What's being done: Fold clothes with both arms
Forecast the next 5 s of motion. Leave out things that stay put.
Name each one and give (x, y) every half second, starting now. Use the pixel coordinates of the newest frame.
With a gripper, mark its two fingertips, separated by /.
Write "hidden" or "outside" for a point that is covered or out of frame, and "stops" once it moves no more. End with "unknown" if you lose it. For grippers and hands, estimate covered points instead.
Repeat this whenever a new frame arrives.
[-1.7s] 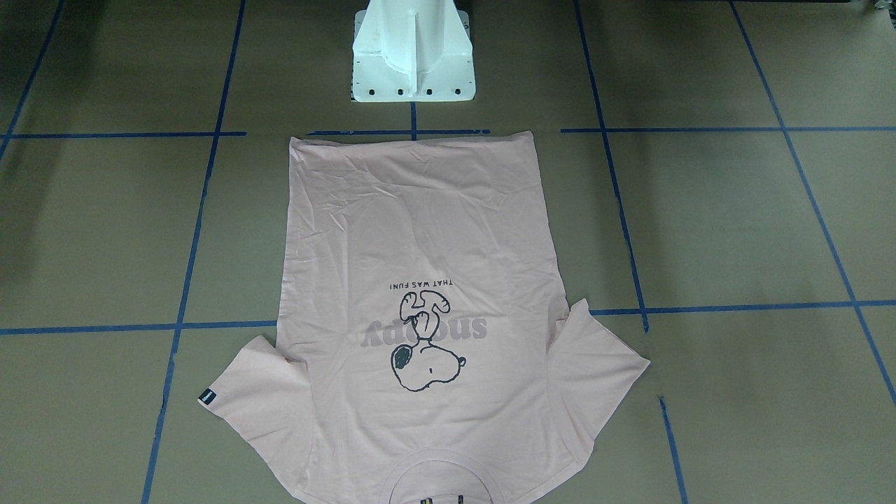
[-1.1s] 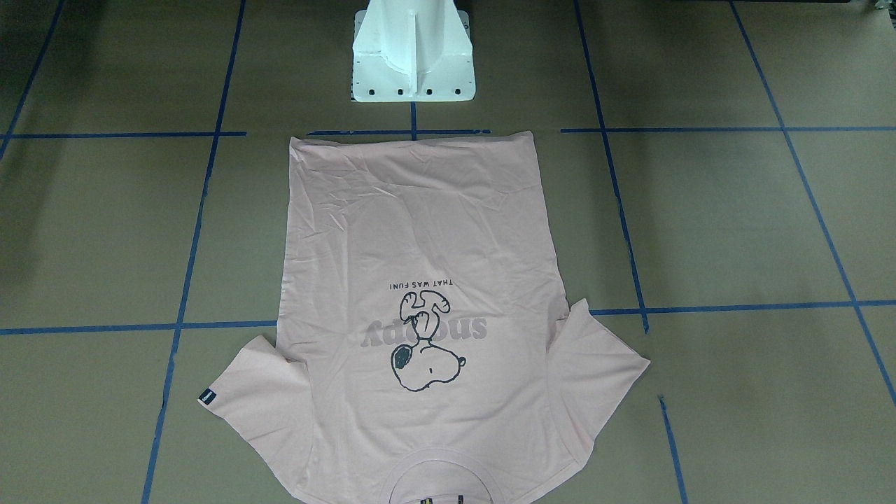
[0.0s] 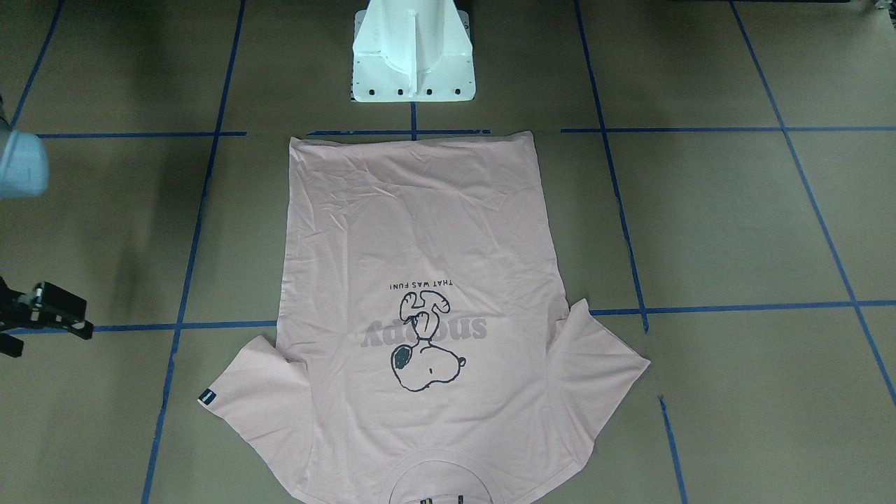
robot's left gripper: outside outside/(891, 230) outside/(894, 254) outside/(891, 257) outside/(891, 257) outside/(891, 258) outside/(892, 259) outside/(892, 259) outside/(892, 259) outside/(891, 260) outside/(878, 266)
robot's right gripper: (113, 353)/(49, 369) (195, 391)/(136, 405) (222, 389)/(168, 402) (227, 395)/(178, 406) (229, 398)/(183, 409) (214, 405)/(207, 406) (228, 404)/(226, 404) (273, 379)/(272, 379) (349, 376)/(348, 377) (362, 399)/(360, 400) (385, 393)/(363, 399)

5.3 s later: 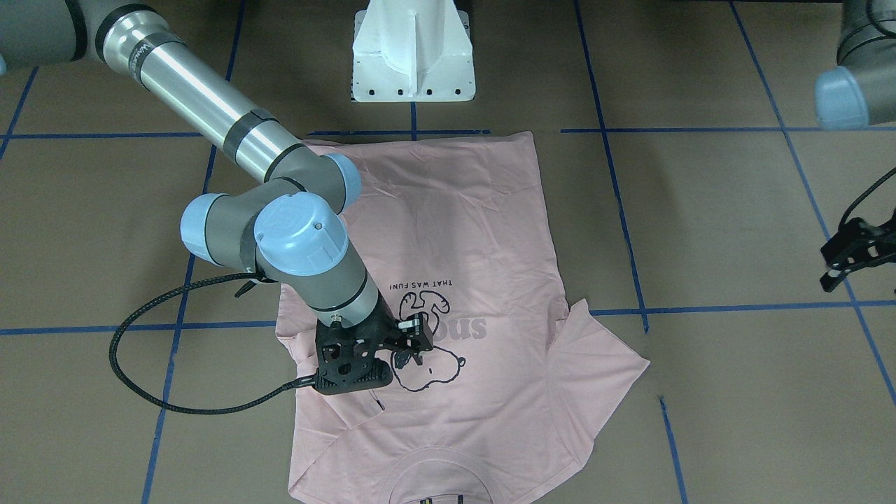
robot's left gripper: outside/(832, 286) (741, 315)/(684, 319) (688, 350)/(638, 359) (668, 366)/(619, 374) (666, 367)/(618, 374) (663, 367)/(619, 373) (646, 372)/(629, 375) (633, 371)/(633, 371) (587, 363)/(586, 364) (497, 374)/(496, 374) (495, 377)/(484, 381)
robot's right gripper: (416, 365)/(370, 373) (360, 301)/(301, 298) (270, 273)/(207, 275) (247, 267)/(184, 269) (247, 267)/(184, 270) (247, 268)/(184, 271) (247, 268)/(184, 271) (246, 268)/(183, 271) (245, 268)/(183, 271) stops

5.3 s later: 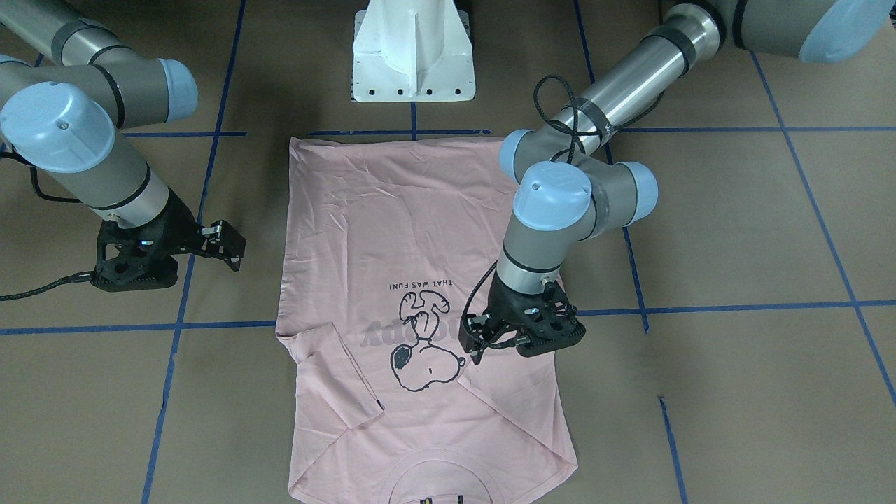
robot's left gripper: (511, 354)/(476, 363) (545, 268)/(495, 275) (545, 206)/(494, 206) (544, 202)/(492, 201) (545, 201)/(493, 200) (548, 202)/(497, 202) (545, 198)/(495, 199) (522, 151)/(483, 163) (537, 135)/(504, 152) stops
robot's right gripper: (236, 267)/(178, 272) (257, 219)/(207, 220) (307, 154)/(263, 154) (318, 147)/(279, 147) (316, 148)/(284, 148) (305, 148)/(300, 148) (305, 146)/(304, 146) (303, 136)/(302, 136) stops

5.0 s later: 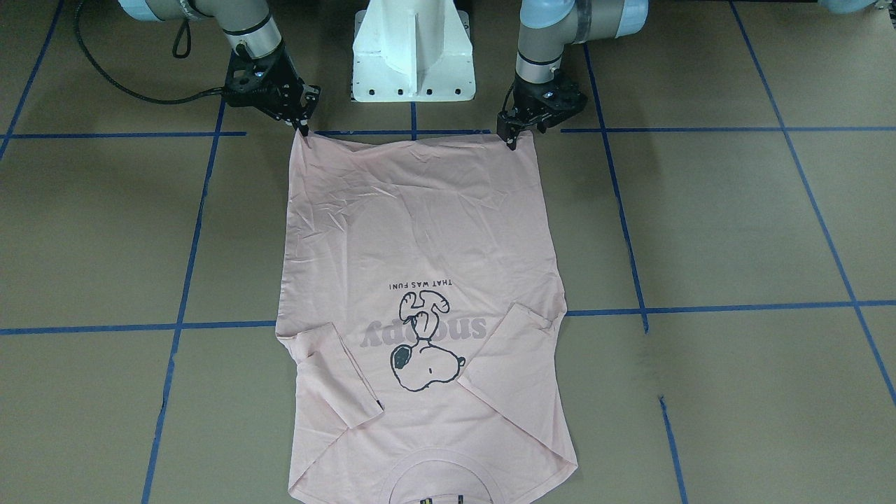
pink Snoopy T-shirt: (423, 330) (424, 328) (424, 325) (424, 323) (419, 294) (412, 251) (406, 218) (409, 242) (411, 267) (412, 279) (412, 284)
robot's left gripper: (541, 132)/(510, 149) (530, 138)/(516, 146) (519, 136)/(516, 137) (517, 132)/(517, 132) (522, 102)/(521, 103) (511, 60)/(511, 61) (505, 28)/(505, 28) (517, 70)/(516, 70) (543, 151)/(542, 152) (565, 225)/(564, 226) (565, 278)/(565, 279)
robot's right gripper: (305, 135)/(303, 135) (303, 136)/(302, 136) (300, 136)/(299, 136) (295, 136)/(294, 136) (288, 115)/(286, 115) (286, 51)/(285, 52) (285, 41)/(284, 41) (281, 92)/(280, 93) (299, 180)/(298, 180) (283, 270)/(282, 270) (281, 339)/(280, 339)

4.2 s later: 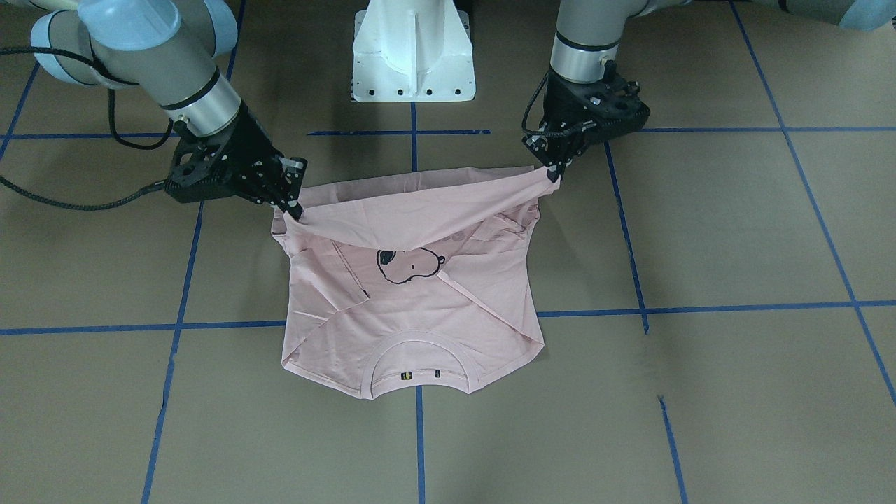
robot's left gripper: (553, 178)/(552, 178) (565, 248)/(564, 248) (567, 290)/(566, 290) (561, 298)/(560, 298) (560, 297)/(559, 297) (564, 298)/(563, 299) (563, 307)/(562, 308) (563, 313)/(562, 313) (572, 310)/(558, 316) (582, 294)/(539, 309) (567, 266)/(519, 279)
robot's right gripper: (299, 212)/(297, 212) (278, 302)/(276, 302) (284, 347)/(283, 347) (293, 341)/(291, 341) (284, 328)/(283, 328) (282, 330)/(281, 330) (301, 341)/(300, 341) (299, 350)/(298, 350) (306, 340)/(283, 344) (317, 309)/(267, 318) (309, 254)/(265, 261)

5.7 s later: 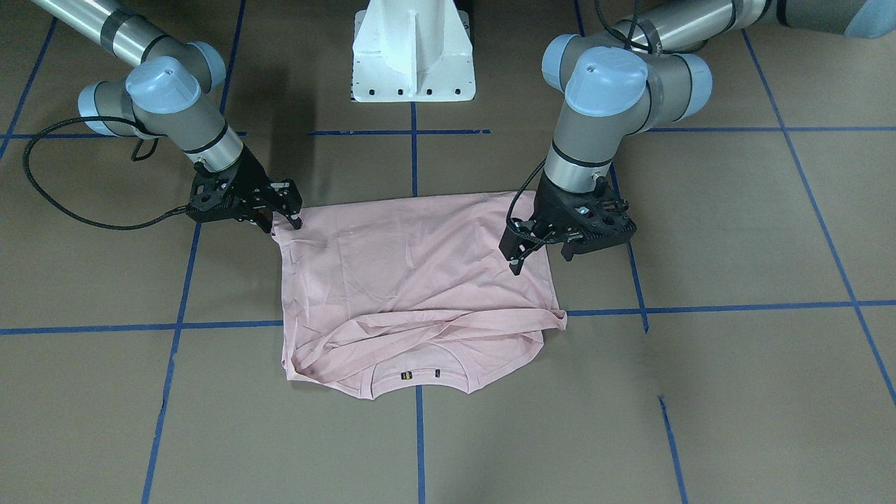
pink Snoopy T-shirt: (414, 291) (411, 287) (407, 283) (387, 258) (363, 224) (361, 211) (359, 199) (357, 190) (357, 190) (370, 209) (384, 229)
robot's left gripper: (564, 260)/(516, 272) (569, 260)/(521, 273) (566, 258)/(519, 270) (561, 254)/(514, 266) (557, 244)/(510, 254) (537, 218)/(493, 230) (509, 172)/(473, 192) (507, 175)/(476, 196) (502, 183)/(483, 197) (494, 194)/(493, 194) (518, 257)/(517, 258)
robot's right gripper: (300, 227)/(270, 232) (295, 230)/(288, 231) (285, 216)/(285, 216) (281, 154)/(280, 154) (301, 86)/(300, 86) (322, 65)/(307, 69) (341, 82)/(304, 94) (340, 89)/(302, 102) (339, 90)/(302, 103) (338, 92)/(300, 105) (332, 99)/(294, 112)

